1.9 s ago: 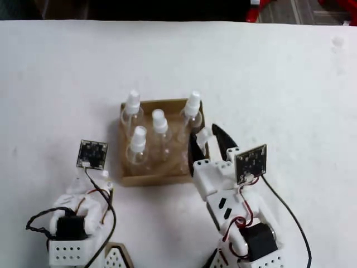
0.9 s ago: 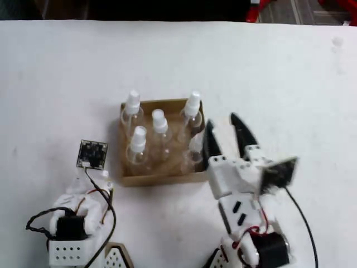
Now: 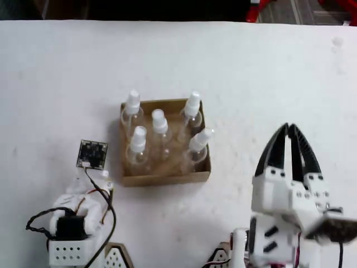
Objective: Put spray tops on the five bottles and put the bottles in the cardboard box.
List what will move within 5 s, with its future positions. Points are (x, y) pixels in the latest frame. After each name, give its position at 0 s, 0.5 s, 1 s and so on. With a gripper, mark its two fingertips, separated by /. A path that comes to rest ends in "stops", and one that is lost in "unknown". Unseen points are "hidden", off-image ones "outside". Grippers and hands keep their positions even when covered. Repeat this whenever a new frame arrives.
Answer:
right gripper: (287, 123)/(293, 123) (268, 131)/(273, 133) (249, 140)/(254, 142) (234, 165)/(239, 166) (230, 180)/(234, 181) stops

